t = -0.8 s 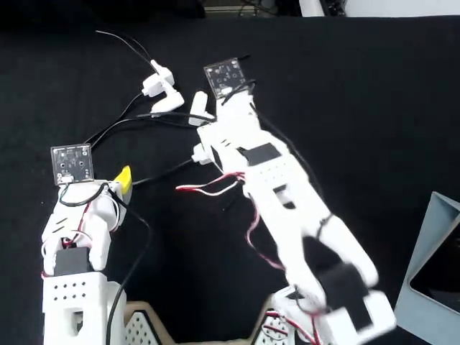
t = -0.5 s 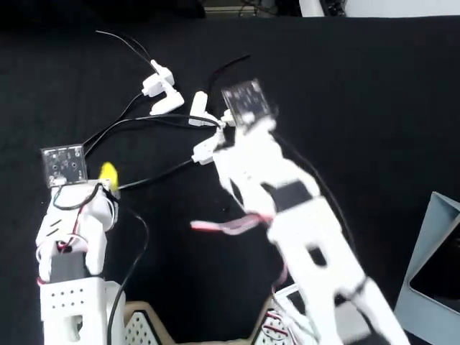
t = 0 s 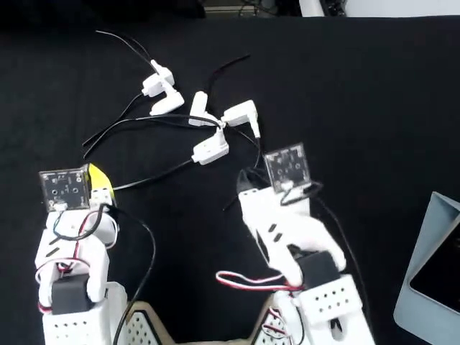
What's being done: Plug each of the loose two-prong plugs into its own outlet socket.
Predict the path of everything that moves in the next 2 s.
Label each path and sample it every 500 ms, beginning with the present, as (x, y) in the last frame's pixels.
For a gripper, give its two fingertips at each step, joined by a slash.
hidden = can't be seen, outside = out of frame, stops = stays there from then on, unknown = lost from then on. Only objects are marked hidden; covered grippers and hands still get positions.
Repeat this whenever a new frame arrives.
left gripper: (90, 164)/(84, 167) (101, 185)/(96, 187) (109, 189)/(103, 191) (117, 204)/(111, 205) (117, 206)/(111, 206)
right gripper: (241, 171)/(247, 169) (242, 186)/(248, 184) (248, 214)/(253, 212) (252, 231)/(258, 229) (252, 231)/(258, 229)

